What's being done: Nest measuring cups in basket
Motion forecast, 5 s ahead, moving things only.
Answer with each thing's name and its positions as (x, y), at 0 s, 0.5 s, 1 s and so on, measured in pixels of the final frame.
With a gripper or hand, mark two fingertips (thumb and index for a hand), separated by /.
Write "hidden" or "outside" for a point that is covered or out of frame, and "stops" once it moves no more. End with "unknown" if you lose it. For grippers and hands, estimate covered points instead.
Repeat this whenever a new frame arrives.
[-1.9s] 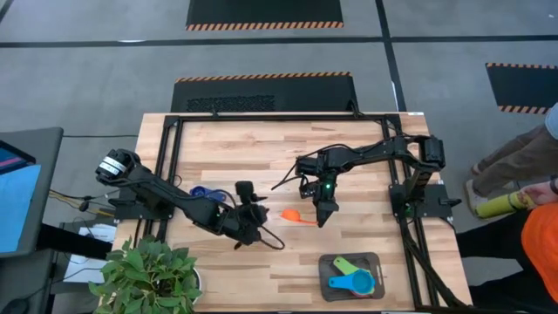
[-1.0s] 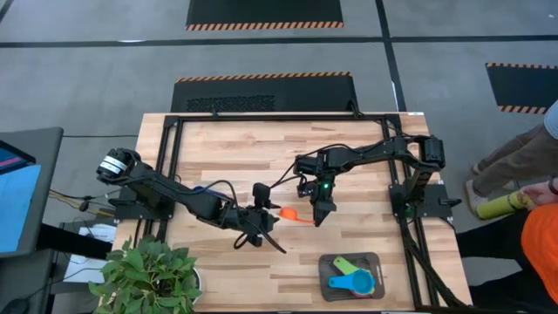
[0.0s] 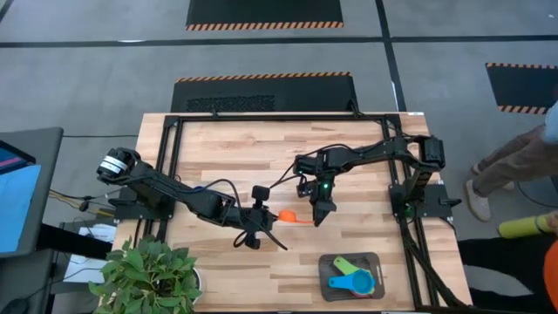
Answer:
orange measuring cup: (293, 217) (293, 215) (292, 212) (292, 217) (294, 220) (298, 225) (308, 221) (315, 211) (316, 208) stops
hand on the right: outside (530, 92)/(528, 99) (535, 95)/(534, 102) (534, 95)/(533, 102) (533, 92)/(532, 99) (531, 97)/(530, 104) (531, 110)/(531, 117) outside outside outside outside
robot's left gripper: (278, 217)/(277, 218) (278, 214)/(278, 214) (278, 214)/(278, 214) (277, 220)/(277, 220) (276, 226)/(276, 226) (286, 225)/(286, 225) (293, 222)/(293, 222) (298, 218)/(298, 218) (300, 212)/(300, 212) stops
robot's right gripper: (314, 226)/(313, 224) (314, 226)/(312, 223) (313, 221)/(312, 217) (315, 205)/(316, 202) (321, 195)/(325, 189) (334, 181)/(338, 171) (341, 181)/(345, 171) (342, 180)/(346, 170) (342, 197)/(342, 187) (333, 206)/(332, 196) (332, 216)/(328, 198)

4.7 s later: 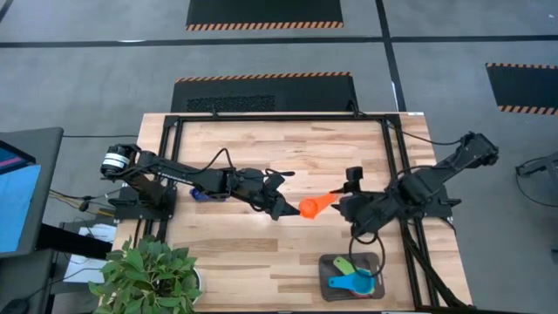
orange measuring cup: (316, 205) (317, 205) (318, 206) (319, 208) (319, 208) (319, 208) (319, 208) (319, 208) (320, 208) (334, 232) (348, 252)
robot's right gripper: (331, 207)/(330, 193) (332, 213)/(327, 195) (330, 207)/(326, 189) (329, 208)/(325, 190) (329, 206)/(325, 193) (329, 207)/(326, 196) (329, 207)/(326, 196) (330, 207)/(327, 197) (331, 208)/(329, 198) (339, 218)/(336, 209) (363, 251)/(359, 245)

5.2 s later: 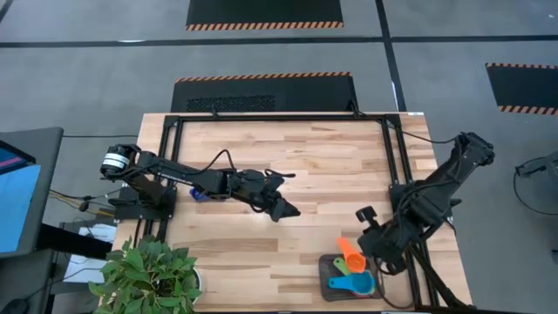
orange measuring cup: (351, 256) (351, 256) (351, 256) (354, 262) (356, 268) (357, 273) stops
robot's left gripper: (297, 210)/(300, 213) (293, 193)/(298, 197) (289, 196)/(294, 202) stops
robot's right gripper: (365, 253)/(362, 248) (364, 256)/(363, 253) (359, 269)/(359, 268) (354, 270)/(355, 269) (360, 282)/(361, 281) (369, 291)/(369, 290) (370, 265)/(370, 265) (362, 258)/(362, 258) (354, 266)/(354, 265) (354, 260)/(354, 260) (348, 288)/(348, 287)

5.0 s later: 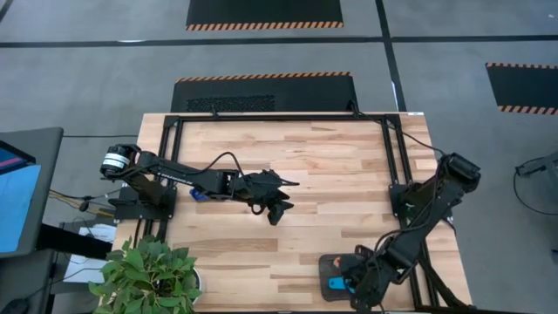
robot's right gripper: (348, 288)/(348, 287) (341, 304)/(341, 303) (339, 295)/(339, 294) (348, 283)/(348, 281) (346, 282)/(346, 281) (349, 284)/(349, 282) (348, 282)/(349, 280) (346, 274)/(346, 273) (335, 276)/(335, 275) (328, 284)/(328, 283) (332, 298)/(332, 297)

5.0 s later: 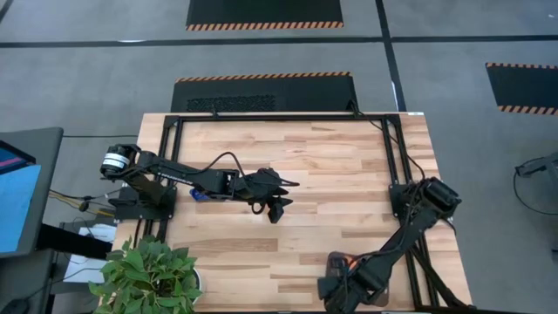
dark blue measuring cup: (207, 194) (207, 194) (207, 194) (207, 194) (207, 194) (207, 194) (224, 198) (243, 203) (254, 208) (288, 209) (302, 209)
robot's left gripper: (288, 193)/(292, 201) (288, 193)/(292, 201) (288, 191)/(292, 198) (229, 183)/(234, 190) (195, 183)/(201, 189) (198, 190)/(204, 195) (205, 195)/(206, 196) (256, 194)/(256, 194) (227, 197)/(227, 197) (257, 210)/(257, 210) (230, 200)/(230, 200)
robot's right gripper: (332, 298)/(332, 297) (343, 308)/(343, 307) (352, 269)/(352, 268) (324, 184)/(326, 183) (319, 176)/(320, 175) (327, 179)/(328, 177) (329, 181)/(329, 180) (330, 187)/(330, 186) stops

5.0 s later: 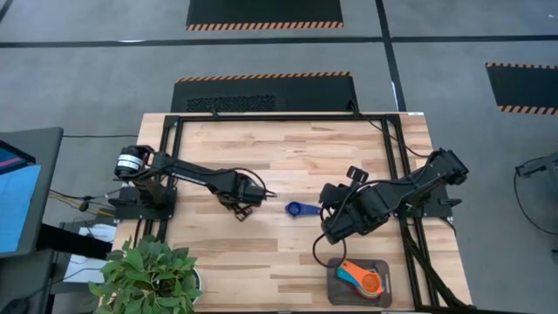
dark blue measuring cup: (302, 209) (302, 209) (302, 209) (302, 209) (302, 209) (302, 209) hidden hidden (296, 199) hidden hidden
robot's left gripper: (230, 200)/(230, 200) (189, 192)/(189, 192) (198, 188)/(198, 188) (211, 189)/(211, 189) (212, 197)/(212, 197) stops
robot's right gripper: (332, 189)/(333, 188) (314, 170)/(315, 169) (304, 201)/(305, 201) (288, 207)/(288, 206) (311, 209)/(311, 208) (309, 223)/(309, 223) (312, 216)/(312, 215) (307, 188)/(307, 187) (303, 186)/(303, 186) (288, 203)/(288, 203) (290, 222)/(290, 216)

